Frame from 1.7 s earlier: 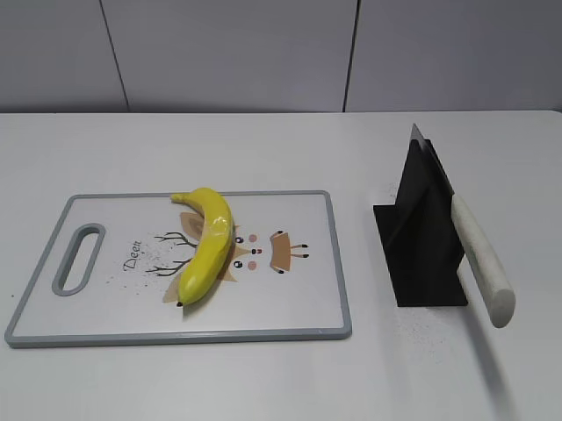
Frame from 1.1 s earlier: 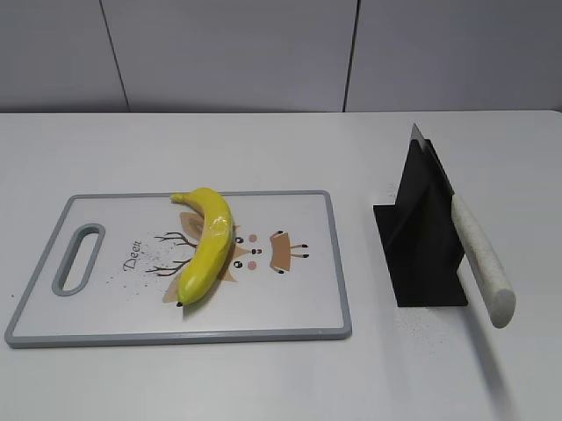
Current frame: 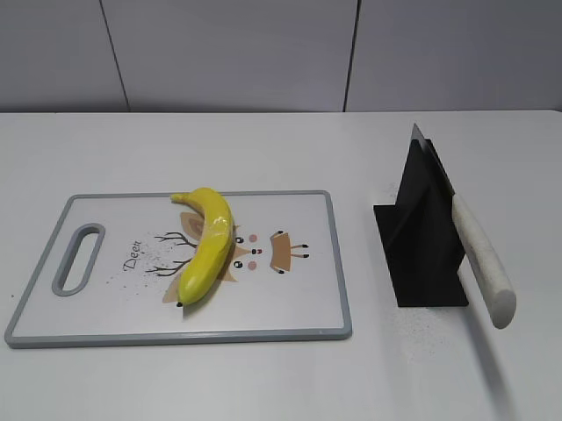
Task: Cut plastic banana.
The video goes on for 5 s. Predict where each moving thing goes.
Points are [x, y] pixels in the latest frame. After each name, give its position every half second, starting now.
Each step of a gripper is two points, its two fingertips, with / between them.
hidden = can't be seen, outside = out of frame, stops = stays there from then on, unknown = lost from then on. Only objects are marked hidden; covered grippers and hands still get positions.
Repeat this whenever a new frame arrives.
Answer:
white-handled knife: [460, 225] [460, 225] [460, 225] [460, 225] [460, 225] [463, 228] [478, 189] [457, 112] [394, 54] [274, 104] [234, 136]
robot's left gripper: outside outside outside outside outside outside outside outside outside outside/[13, 86] [110, 79]/[108, 123]
robot's right gripper: outside outside outside [497, 264]/outside [452, 281]/[506, 282] [468, 299]/[486, 300] [482, 259]/[502, 261] [493, 147]/[512, 148] [431, 105]/[443, 100] [362, 145]/[363, 136] [335, 160]/[333, 150]

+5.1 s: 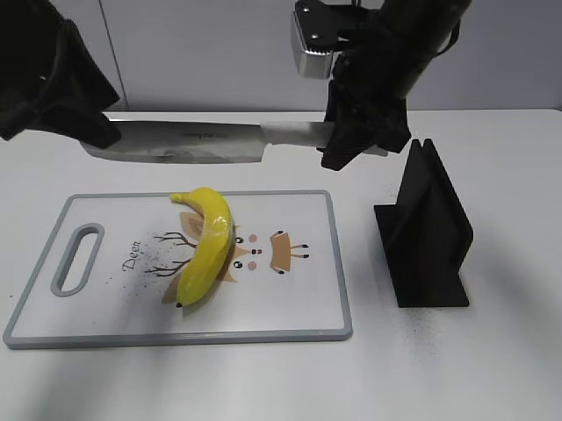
white-handled knife: [228, 141] [219, 149] [232, 184] [238, 211] [238, 180] [241, 151] [253, 150] [281, 96] [353, 71] [446, 112] [479, 147]
robot's left gripper: [122, 97]/[119, 139] [135, 145]/[135, 149] [154, 188]/[154, 189] [175, 242]/[175, 243] [167, 219]/[167, 219] [150, 188]/[150, 191] [159, 124]/[162, 170] [45, 49]/[87, 69] outside outside outside
robot's right gripper: [331, 163]/[329, 154] [317, 169]/[315, 160] [316, 192]/[315, 183] [326, 238]/[325, 230] [324, 206]/[323, 197] [329, 164]/[327, 155] [336, 163]/[335, 154] [356, 129]/[361, 121] [375, 97]/[388, 95] [482, 157]/[499, 159] [486, 195]/[504, 197]

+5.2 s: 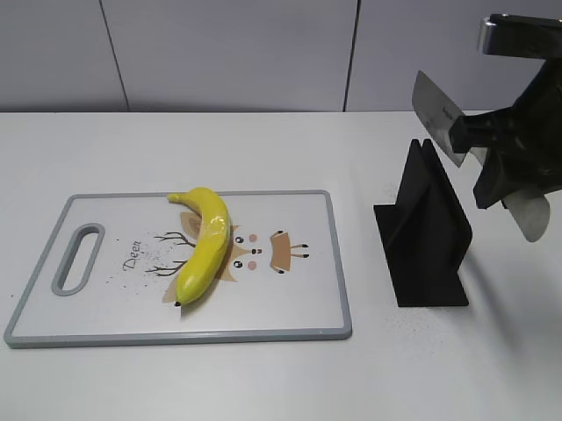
white-handled knife: [478, 155] [478, 160] [479, 164] [473, 167] [467, 168] [471, 163] [470, 166] [469, 185] [458, 214] [458, 219] [457, 219]
robot's right gripper: [486, 202]/[503, 204] [485, 230]/[502, 232] [482, 227]/[499, 228] [483, 218]/[500, 220] [475, 223]/[492, 225] [475, 227]/[492, 228] [478, 222]/[495, 224] [480, 232]/[497, 233] [469, 252]/[501, 256] [480, 239]/[549, 234] outside

